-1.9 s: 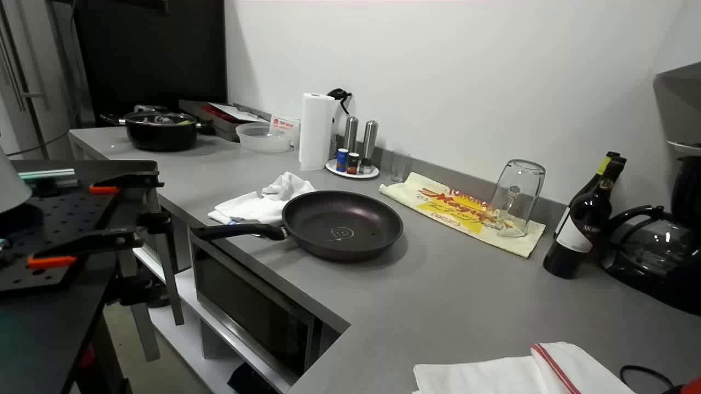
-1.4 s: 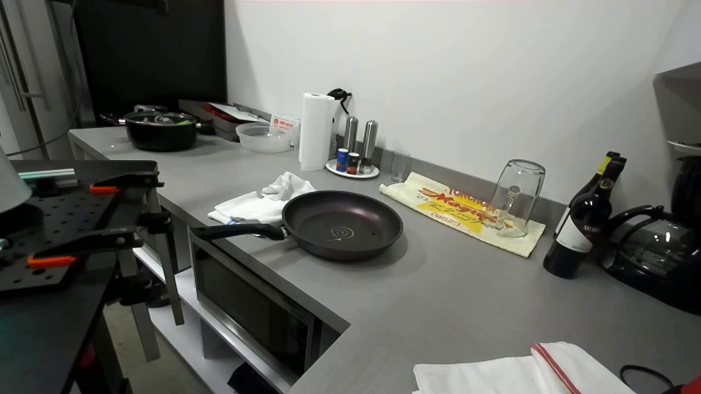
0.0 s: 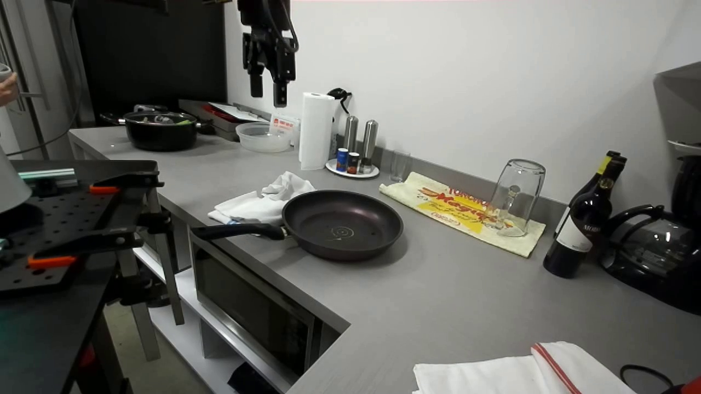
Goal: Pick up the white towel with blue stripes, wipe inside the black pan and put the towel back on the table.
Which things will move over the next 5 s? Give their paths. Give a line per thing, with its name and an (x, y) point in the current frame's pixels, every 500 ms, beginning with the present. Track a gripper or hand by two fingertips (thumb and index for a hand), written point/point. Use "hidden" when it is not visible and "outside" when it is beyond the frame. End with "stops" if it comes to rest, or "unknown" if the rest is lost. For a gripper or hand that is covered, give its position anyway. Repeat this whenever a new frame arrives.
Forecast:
human hand: (5, 76)/(16, 74) (22, 78)/(45, 76) (31, 63)/(54, 61) outside outside outside (8, 101)/(23, 103) (2, 103)/(11, 107) (0, 106)/(8, 112) (2, 116)/(14, 123) (3, 125)/(18, 132)
gripper: (280, 110)/(258, 100) (270, 133)/(249, 120) (262, 121)/(239, 108) (252, 118)/(225, 104) (255, 120)/(228, 106) (267, 149)/(243, 136) (286, 157)/(264, 147) (307, 169)/(290, 161) (291, 181)/(279, 175) (289, 180)/(278, 171) (296, 191)/(286, 181)

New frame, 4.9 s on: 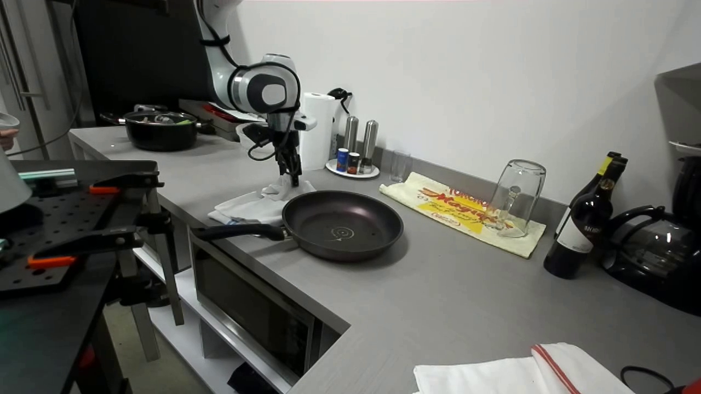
crumpled white towel: (287, 189) (287, 191) (285, 192) (286, 188) (299, 166) (325, 145) (341, 163) (357, 183) (366, 200) (373, 215) (380, 231)
gripper: (295, 187)/(284, 177) (293, 200)/(283, 188) (284, 197)/(280, 190) (282, 191)/(281, 189) (295, 163)/(294, 162) (320, 140)/(318, 139) (347, 148)/(346, 146) (356, 177)/(354, 176) (370, 207)/(367, 206) (374, 220)/(371, 220) (375, 233)/(372, 233)

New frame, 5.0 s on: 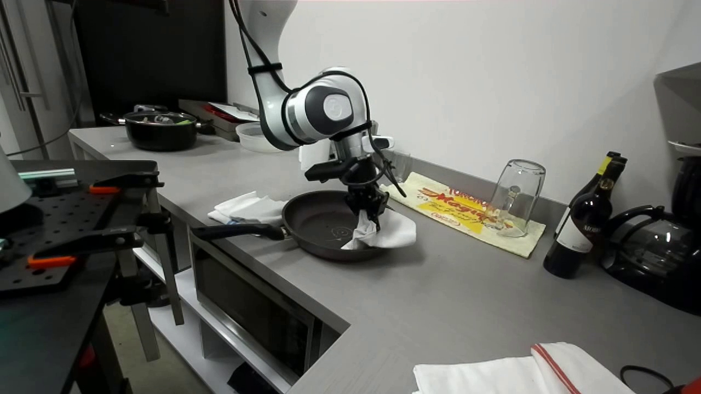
crumpled white towel: (380, 231) (373, 234) (366, 236) (358, 234) (342, 223) (325, 212) (310, 204) (301, 198) (305, 178) (288, 140) (278, 145)
black frying pan: (331, 227) (331, 227) (331, 227) (330, 226) (323, 223) (317, 221) stops
folded white towel with blue stripes: (252, 211) (252, 211) (252, 211) (250, 211) (243, 211) (235, 211) stops
gripper: (375, 233)/(372, 233) (367, 244)/(364, 244) (369, 249)/(365, 249) (362, 250)/(358, 249) (353, 238)/(350, 238) (324, 216)/(321, 215) (305, 209)/(304, 207) (294, 203)/(293, 200) (301, 176)/(300, 174) (291, 135)/(290, 133) (257, 130)/(255, 128)

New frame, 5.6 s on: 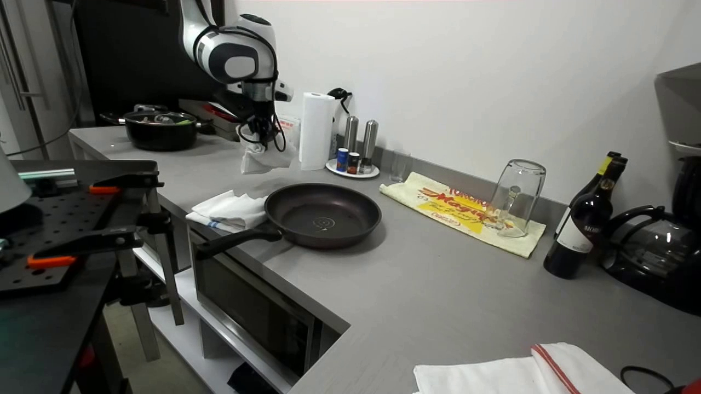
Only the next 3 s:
crumpled white towel: (266, 154) (275, 181) (273, 185) (269, 185) (266, 185) stops
gripper: (264, 151)/(262, 149) (274, 172)/(272, 171) (273, 180)/(271, 179) (270, 182)/(268, 181) (268, 182)/(262, 180) (264, 176)/(248, 168) (270, 152)/(250, 144)

